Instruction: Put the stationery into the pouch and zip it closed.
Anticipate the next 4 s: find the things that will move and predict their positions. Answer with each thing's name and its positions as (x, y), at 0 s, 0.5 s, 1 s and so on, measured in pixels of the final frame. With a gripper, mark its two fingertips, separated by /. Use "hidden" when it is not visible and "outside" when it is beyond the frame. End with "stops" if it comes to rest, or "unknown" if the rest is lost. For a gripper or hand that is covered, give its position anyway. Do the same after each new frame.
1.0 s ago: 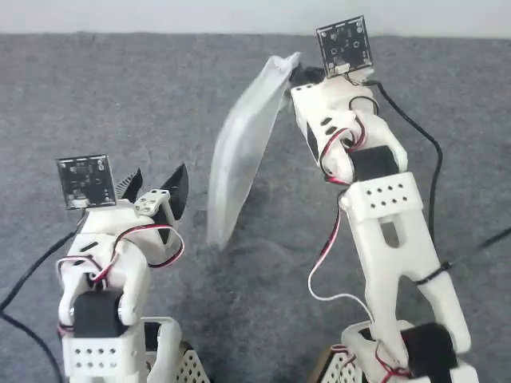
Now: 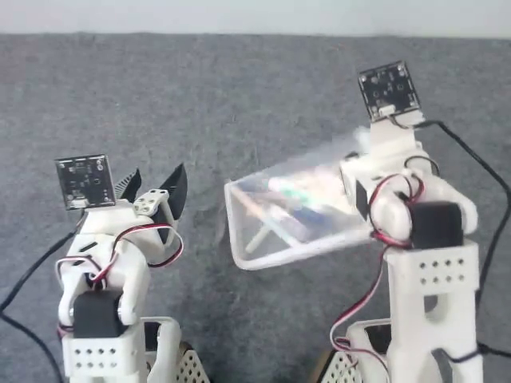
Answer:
clear zip pouch: (307, 201) (315, 214) stops
green and white glue stick: (296, 194) (318, 204) stops
peach and light blue pen: (267, 218) (281, 219) stops
cream pen: (276, 217) (286, 223) stops
lilac eraser: (289, 223) (308, 227) stops
left gripper: (138, 168)/(183, 163) (133, 169)/(171, 164) (124, 180)/(129, 180) (163, 205)/(168, 203) (174, 208)/(178, 207) (176, 206)/(180, 206) (172, 213)/(176, 211) (171, 214)/(174, 212) (174, 234)/(177, 233)
right gripper: (350, 157)/(368, 149) (353, 205)/(378, 199) (354, 232)/(362, 231) (360, 242)/(366, 240) (368, 254)/(373, 253) (373, 269)/(378, 268) stops

